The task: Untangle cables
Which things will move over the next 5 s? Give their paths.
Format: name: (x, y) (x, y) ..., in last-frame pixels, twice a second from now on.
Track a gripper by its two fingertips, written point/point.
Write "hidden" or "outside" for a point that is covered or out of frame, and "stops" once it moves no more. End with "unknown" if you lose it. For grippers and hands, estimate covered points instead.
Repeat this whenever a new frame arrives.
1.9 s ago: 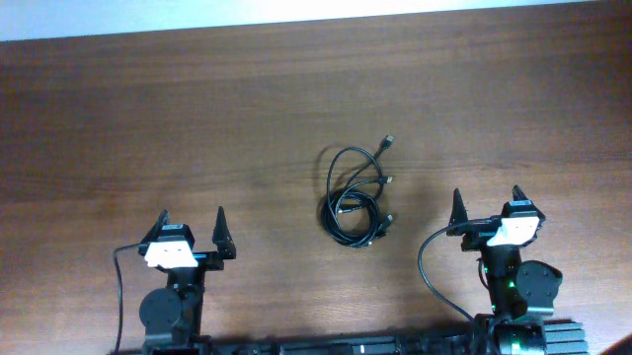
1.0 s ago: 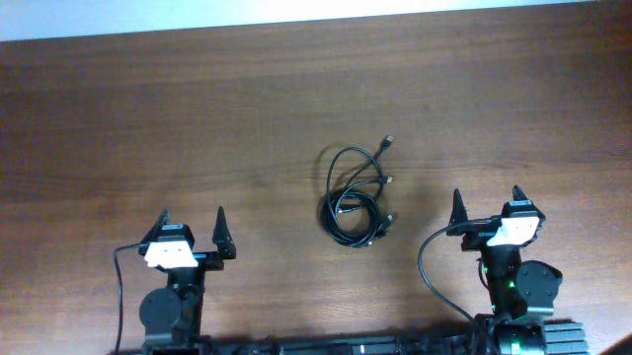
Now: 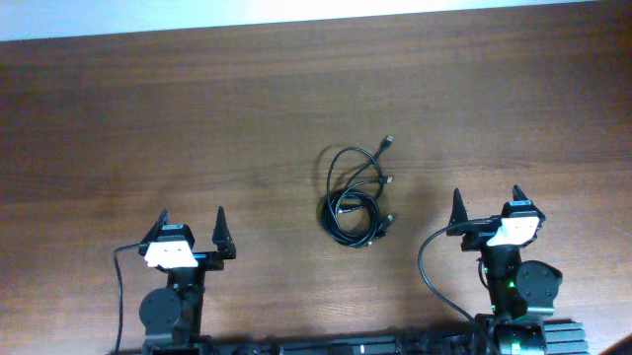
black cable with black plugs: (355, 191) (355, 191) (355, 191) (355, 191) (357, 193) (361, 198) (312, 164) (312, 162) (310, 151) (308, 140) (309, 132)
black cable with silver plug: (354, 213) (354, 213) (354, 213) (354, 213) (354, 216) (355, 220) (292, 172) (292, 170) (294, 161) (295, 151) (297, 144)
short black cable: (354, 216) (354, 216) (354, 216) (354, 216) (354, 219) (355, 223) (290, 175) (290, 173) (292, 163) (293, 153) (295, 146)
robot's left gripper: (168, 212)/(219, 208) (151, 204)/(207, 199) (208, 146)/(254, 141) (299, 180)/(337, 178) (308, 225)/(335, 217) (329, 231)/(331, 230) (250, 146)/(291, 163) (255, 158)/(274, 159) (264, 159)/(264, 159) (273, 141)/(273, 141) (276, 139)/(276, 139)
robot's right gripper: (458, 191)/(511, 187) (458, 191)/(511, 187) (458, 191)/(511, 187) (458, 191)/(511, 187) (458, 191)/(511, 187) (458, 191)/(511, 187) (458, 191)/(511, 187) (458, 191)/(511, 187) (458, 191)/(511, 187) (457, 191)/(510, 187) (448, 194)/(481, 202)

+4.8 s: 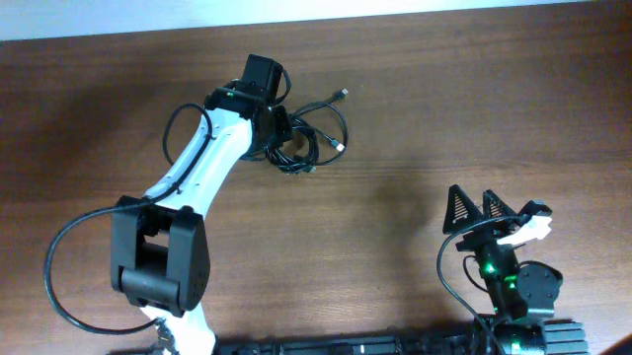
black cable with black plugs: (307, 133) (311, 129) (315, 125) (334, 132) (309, 142) (281, 153) (279, 151) (288, 144) (285, 141) (259, 140) (265, 131)
black cable with silver plug: (295, 145) (300, 142) (304, 139) (324, 145) (304, 155) (282, 165) (281, 161) (282, 145) (284, 143) (254, 142) (258, 134)
short black cable: (293, 147) (299, 144) (304, 141) (324, 147) (303, 157) (280, 167) (281, 163) (282, 147) (284, 145) (254, 143) (258, 134)
robot's left gripper: (273, 139)/(273, 139) (278, 135)/(278, 135) (285, 123)/(285, 123) (315, 127)/(315, 127) (220, 121)/(265, 109) (278, 154)/(305, 146) (293, 148)/(294, 148) (312, 129)/(312, 129) (306, 126)/(307, 126) (271, 153)/(271, 153) (229, 114)/(229, 114)
robot's right gripper: (454, 187)/(485, 191) (436, 172)/(471, 184) (351, 160)/(363, 171) (337, 163)/(337, 164) (334, 187)/(351, 194) (335, 187)/(354, 195) (338, 192)/(358, 201) (313, 161)/(323, 160) (312, 151)/(326, 153) (369, 146)/(369, 146) (427, 172)/(438, 179)

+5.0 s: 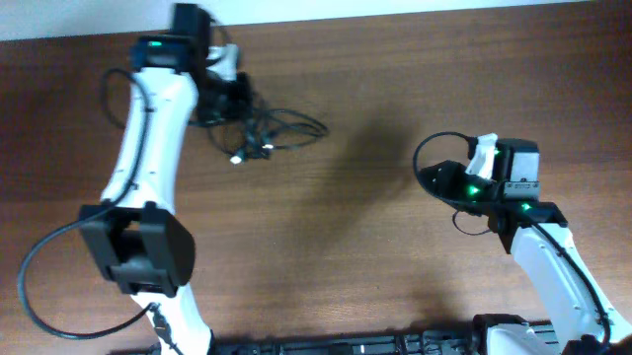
black cable with black plugs: (269, 129) (289, 139) (308, 149) (297, 147) (280, 143) (271, 139) (269, 135) (273, 145) (261, 152) (261, 164) (307, 161)
black cable with silver plug: (263, 133) (291, 143) (319, 153) (316, 152) (308, 149) (310, 146) (321, 142) (399, 144) (446, 148) (452, 150) (452, 150)
short black cable: (263, 133) (291, 143) (319, 153) (316, 152) (308, 149) (310, 146) (321, 142) (399, 144) (446, 148) (452, 150) (452, 150)
robot's left gripper: (245, 115)/(247, 114) (297, 138)/(317, 142) (322, 154)/(322, 154) (284, 106)/(284, 106) (270, 106)/(270, 106) (271, 104)/(271, 104) (280, 88)/(280, 88) (155, 111)/(155, 111) (218, 127)/(218, 127) (212, 119)/(250, 102) (208, 123)/(251, 104)
robot's right gripper: (423, 173)/(433, 180) (406, 176)/(421, 184) (400, 174)/(415, 181) (364, 185)/(383, 191) (312, 155)/(340, 138) (338, 146)/(361, 144) (345, 136)/(355, 136) (451, 119)/(451, 119) (326, 147)/(360, 135) (284, 185)/(284, 185) (406, 112)/(406, 112)

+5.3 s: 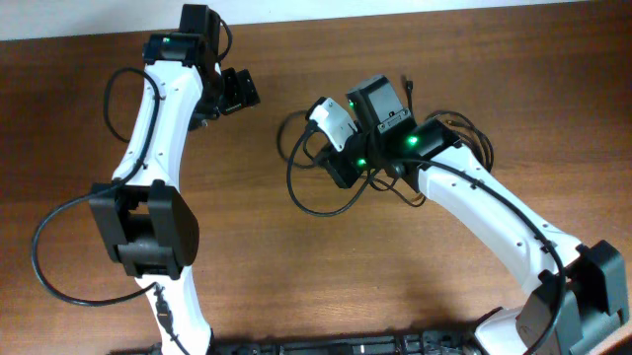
black cable with black plugs: (336, 158) (354, 187) (355, 187) (348, 142) (336, 99) (323, 123) (317, 133) (317, 127) (319, 111) (321, 94) (316, 114)
robot's right gripper: (317, 160)/(318, 160) (356, 135)/(391, 138) (352, 190)/(374, 192) (338, 118)/(338, 117) outside (327, 84)/(327, 84) (384, 163)/(412, 175) (391, 134)/(392, 134) (312, 60)/(317, 57) (285, 94)/(312, 72) (317, 108)/(318, 107)

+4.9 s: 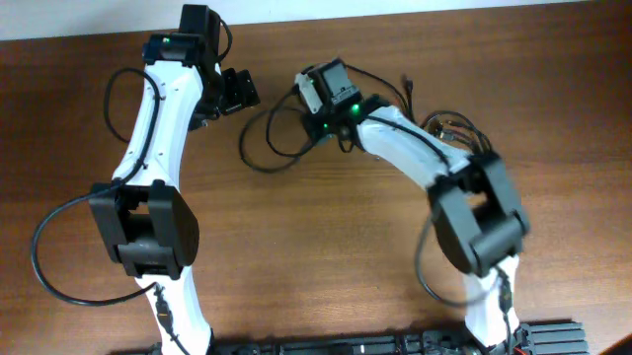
black cable with black plugs: (316, 113) (316, 116) (319, 136) (321, 148) (481, 128) (602, 133) (597, 94) stops
black cable with silver plug: (452, 150) (452, 150) (452, 150) (452, 150) (452, 150) (452, 150) (452, 150) (452, 150) (439, 154) (418, 162) (397, 170)
short black cable: (452, 150) (452, 150) (452, 150) (452, 150) (452, 150) (452, 150) (452, 150) (452, 150) (439, 154) (416, 161) (393, 168)
robot's left gripper: (208, 122)/(251, 103) (208, 122)/(251, 103) (208, 122)/(251, 103) (208, 122)/(251, 103) (208, 122)/(251, 103) (208, 122)/(251, 103) (208, 122)/(251, 103) (208, 122)/(251, 103) (208, 122)/(251, 103) (210, 117)/(253, 98) (321, 188)/(356, 181)
robot's right gripper: (312, 120)/(312, 119) (299, 128)/(324, 106) (297, 193)/(322, 168) (332, 145)/(351, 156) (418, 70)/(418, 70) outside (566, 73)/(599, 85) (532, 118)/(578, 141) (375, 182)/(376, 182) (409, 136)/(454, 149) (452, 141)/(495, 163)

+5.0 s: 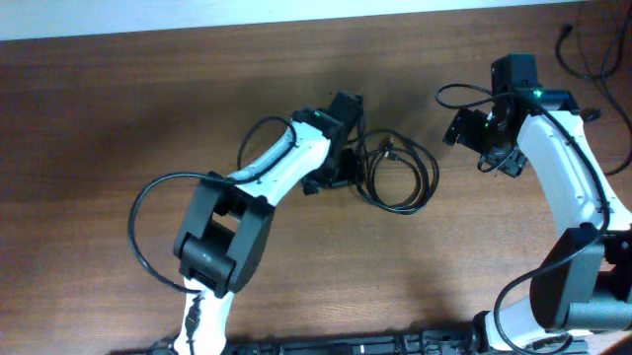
black cable with silver plug: (397, 170) (385, 174) (380, 174) (269, 141) (280, 146) (285, 146) stops
short black cable: (393, 168) (375, 172) (367, 170) (202, 104) (271, 94) (288, 96) (294, 101) (288, 113) (311, 140) (533, 91) (521, 96)
robot's left gripper: (321, 188)/(356, 181) (330, 181)/(330, 181) (324, 183)/(324, 183) (143, 114)/(143, 114) (236, 89)/(236, 89) (218, 87)/(218, 87) (266, 107)/(266, 107) (267, 106)/(267, 106) (274, 117)/(301, 105) (244, 122)/(291, 105) (244, 121)/(290, 104)
robot's right gripper: (452, 141)/(495, 163) (410, 151)/(441, 167) (359, 172)/(360, 172) (402, 164)/(419, 171) (291, 111)/(325, 100) (338, 107)/(339, 106) (286, 138)/(287, 136) (288, 147)/(291, 144) (308, 136)/(308, 136) (497, 77)/(497, 77) (432, 98)/(472, 94)

